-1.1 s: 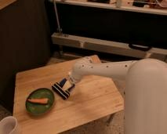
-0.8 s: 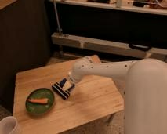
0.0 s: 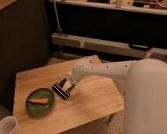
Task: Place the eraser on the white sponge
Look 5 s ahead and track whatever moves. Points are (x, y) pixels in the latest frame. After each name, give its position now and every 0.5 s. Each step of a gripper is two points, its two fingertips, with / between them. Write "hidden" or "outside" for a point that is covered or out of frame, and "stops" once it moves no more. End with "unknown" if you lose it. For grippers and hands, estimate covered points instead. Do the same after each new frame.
robot's right gripper: (63, 88)/(75, 79) (63, 88)/(75, 79) (63, 88)/(75, 79) (60, 93)/(71, 81) (59, 97)/(71, 85) (59, 98)/(71, 87) (57, 102)/(69, 90) (57, 101)/(69, 90) (61, 97)/(66, 92) (63, 95)/(64, 93) (63, 95)/(64, 94)

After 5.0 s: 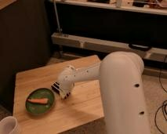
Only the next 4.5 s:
black eraser with white stripes: (61, 90) (60, 89) (60, 89) (61, 87) (63, 83) (65, 81) (67, 81) (66, 82) stops
robot's right gripper: (63, 95)/(64, 94) (63, 93)/(64, 92) (63, 93)/(64, 92) (63, 92)/(64, 91) (66, 85)/(67, 84) (70, 84)/(71, 83) (69, 85)/(71, 83) (65, 89)/(73, 81) (64, 90)/(75, 80) (63, 89)/(74, 78)

